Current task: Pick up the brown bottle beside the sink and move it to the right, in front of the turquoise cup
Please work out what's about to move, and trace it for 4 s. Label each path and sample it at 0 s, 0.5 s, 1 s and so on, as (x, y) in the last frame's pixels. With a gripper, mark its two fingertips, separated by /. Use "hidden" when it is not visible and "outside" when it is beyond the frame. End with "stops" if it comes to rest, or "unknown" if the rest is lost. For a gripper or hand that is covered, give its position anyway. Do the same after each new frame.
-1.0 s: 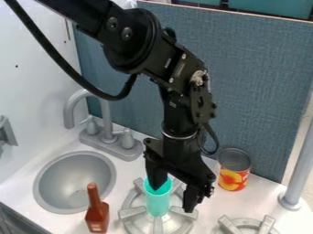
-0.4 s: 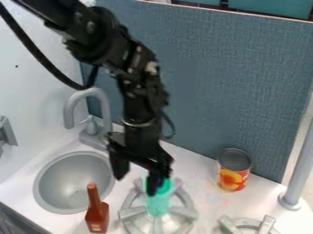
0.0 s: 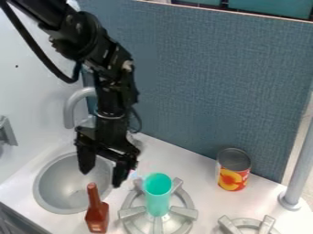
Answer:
brown bottle: (97, 212) (97, 212) (96, 212) (93, 211) (90, 210) (105, 204) (160, 227) hidden hidden
black robot gripper: (85, 173)/(115, 187) (69, 177)/(100, 190) (70, 185)/(97, 196) (75, 192)/(96, 200) (81, 200)/(94, 205) (94, 193)/(109, 199) (151, 215)/(163, 226) (163, 223)/(176, 229) (175, 231)/(189, 232)

